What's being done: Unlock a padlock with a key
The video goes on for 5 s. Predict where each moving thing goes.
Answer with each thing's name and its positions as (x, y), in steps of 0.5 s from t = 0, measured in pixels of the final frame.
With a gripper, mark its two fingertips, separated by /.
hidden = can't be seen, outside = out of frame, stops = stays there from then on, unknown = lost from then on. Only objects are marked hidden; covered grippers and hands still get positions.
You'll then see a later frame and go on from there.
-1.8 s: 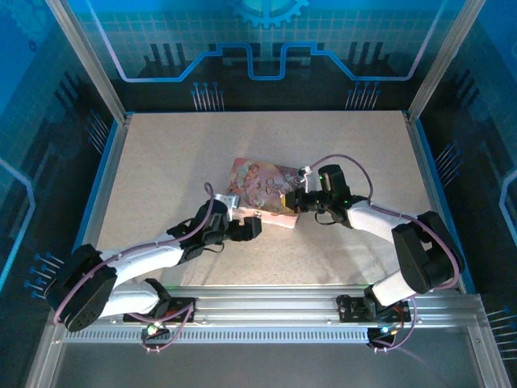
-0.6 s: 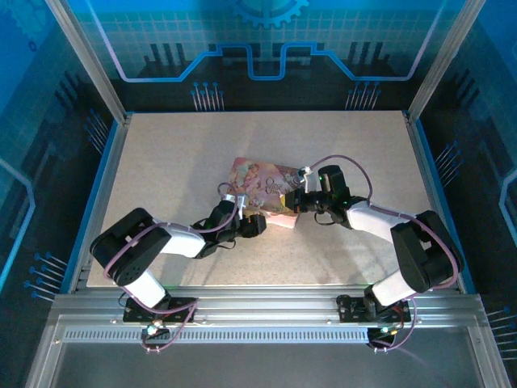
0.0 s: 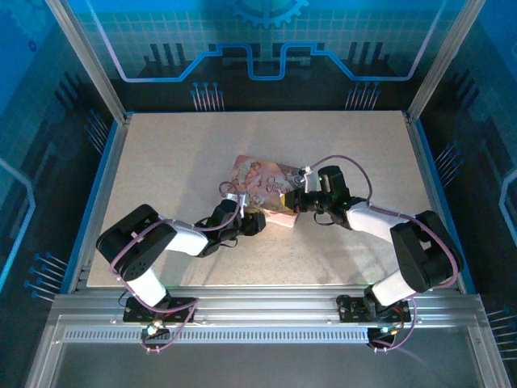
robot's left gripper: (255, 215)/(265, 215) (260, 216)/(269, 216) (261, 215)/(266, 215) (261, 214)/(266, 214) (263, 215)/(268, 215) (267, 217)/(271, 217) stops
robot's right gripper: (285, 199)/(285, 199) (285, 199)/(285, 199) (284, 199)/(285, 199) (286, 201)/(287, 201) (285, 231)/(286, 230) (281, 234)/(282, 233) (281, 229)/(281, 228) stops

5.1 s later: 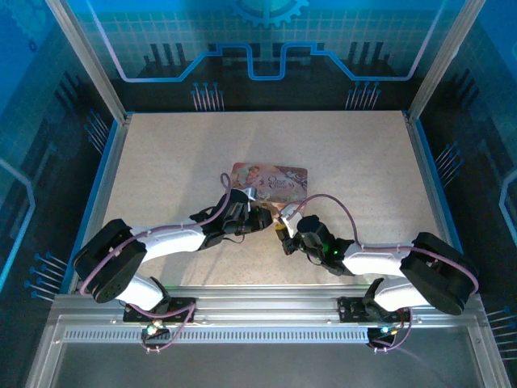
small metal key: (275, 220) (275, 220) hidden hidden hidden hidden hidden (273, 226) stops
robot's left gripper: (268, 216)/(272, 215) (268, 216)/(272, 215) (269, 215)/(273, 214) (269, 214)/(273, 212) (270, 211)/(274, 210) (270, 213)/(274, 211) (267, 217)/(275, 215) (257, 216)/(268, 211) (254, 223)/(263, 218) (260, 226)/(267, 221) (267, 222)/(271, 218)
robot's right gripper: (281, 225)/(281, 225) (281, 224)/(281, 224) (280, 222)/(281, 222) (279, 219)/(279, 219) (278, 215)/(278, 215) (277, 217)/(278, 217) (278, 220)/(278, 219) (276, 226)/(277, 226) (276, 231)/(276, 231) stops

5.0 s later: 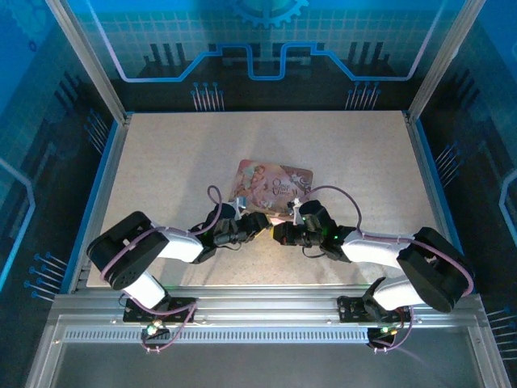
robot's right gripper: (274, 231)/(274, 231) (275, 230)/(276, 230) (278, 228)/(285, 228) (286, 227)/(303, 216) (279, 245)/(294, 220) (275, 243)/(283, 223) (271, 236)/(275, 226) (271, 229)/(272, 226) (272, 228)/(272, 227) stops

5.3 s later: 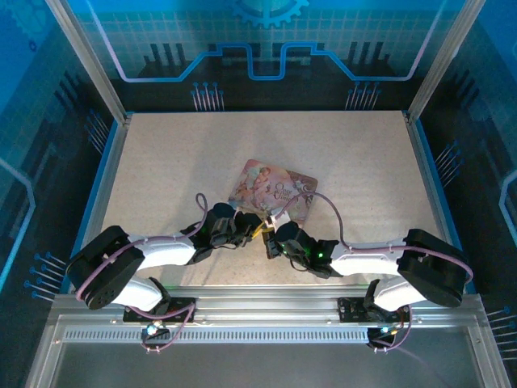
pink illustrated tin box: (273, 195) (272, 192) (273, 191) (274, 189) (274, 188) (274, 186) (271, 186) (266, 188) (260, 190) stops
small metal key: hidden (267, 231) (265, 232) (264, 232) (255, 220) (256, 220) (258, 220) (260, 221) stops
robot's left gripper: (262, 223)/(264, 219) (252, 224)/(259, 214) (234, 225)/(246, 212) (217, 221)/(233, 207) (210, 205)/(230, 192) (219, 185)/(243, 178) (224, 189)/(243, 184) (222, 204)/(240, 198) (222, 211)/(240, 204) stops
robot's right gripper: (268, 230)/(268, 230) (269, 232)/(269, 232) (272, 234)/(272, 234) (271, 231)/(274, 231) (276, 227)/(286, 229) (280, 220)/(295, 222) (281, 216)/(296, 216) (278, 207)/(293, 206) (278, 215)/(292, 211) (271, 216)/(283, 213) (268, 217)/(277, 214)

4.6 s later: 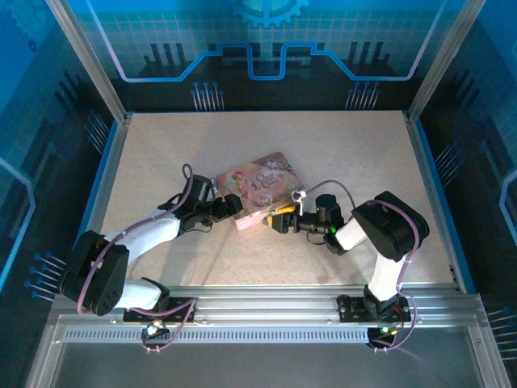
robot's right gripper: (270, 216)/(281, 213) (268, 216)/(277, 213) (268, 216)/(274, 213) (268, 217)/(274, 214) (271, 217)/(273, 216) (273, 217)/(273, 216) (274, 217)/(275, 217) (276, 217)/(277, 217) (279, 217)/(279, 217) (282, 214)/(282, 214) (282, 211)/(282, 211)

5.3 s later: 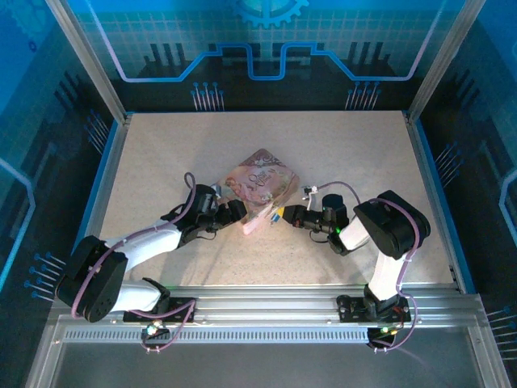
pink illustrated tin box: (260, 189) (258, 190) (256, 191) (255, 191) (255, 191) (255, 191) (252, 189) (248, 187) (243, 185) stops
small blue padlock: (275, 216) (276, 214) (276, 213) (278, 210) (281, 206) (285, 202) (287, 209) (290, 222) (292, 236) (294, 241) (294, 241)
small metal key: (271, 223) (273, 222) (273, 221) (274, 218) (278, 214) (281, 210) (285, 217) (289, 231) (293, 244) (295, 248) (295, 248)
robot's left gripper: (227, 216)/(244, 208) (230, 219)/(247, 211) (230, 219)/(247, 212) (231, 220)/(248, 212) (232, 221)/(250, 213) (232, 222)/(250, 214) (222, 217)/(239, 208) (213, 215)/(233, 204) (207, 209)/(228, 198) (193, 205)/(215, 194) (161, 199)/(186, 187)
robot's right gripper: (281, 210)/(281, 210) (281, 208)/(282, 209) (281, 207)/(281, 207) (281, 205)/(281, 205) (284, 201)/(284, 201) (288, 197)/(289, 198) (299, 201)/(300, 201) (300, 225)/(300, 225) (297, 237)/(297, 237) (295, 229)/(299, 230) (317, 200)/(330, 201)

